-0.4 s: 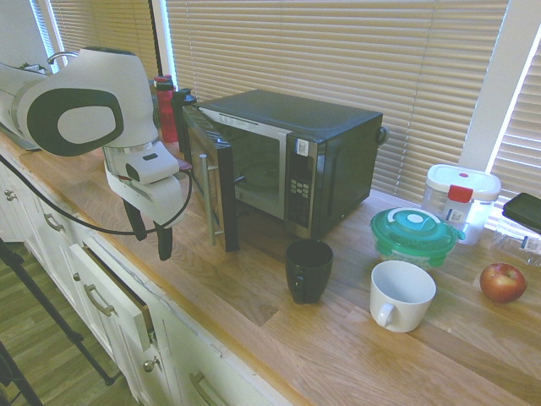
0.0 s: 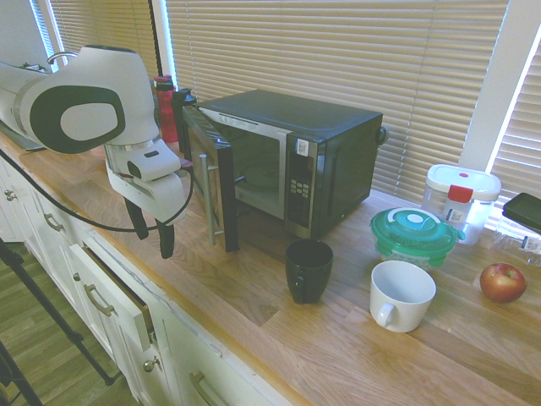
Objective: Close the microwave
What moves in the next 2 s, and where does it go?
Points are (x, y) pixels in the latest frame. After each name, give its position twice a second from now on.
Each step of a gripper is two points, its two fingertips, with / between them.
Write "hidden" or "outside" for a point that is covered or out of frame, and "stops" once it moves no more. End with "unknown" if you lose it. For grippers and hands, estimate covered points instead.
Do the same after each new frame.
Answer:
black microwave door: (210, 172) (210, 172) (220, 170) (228, 167) (234, 165)
gripper: (167, 253)/(146, 236) (176, 210)/(155, 201) (209, 190)/(187, 184) (252, 171)/(229, 166) (263, 164)/(239, 161)

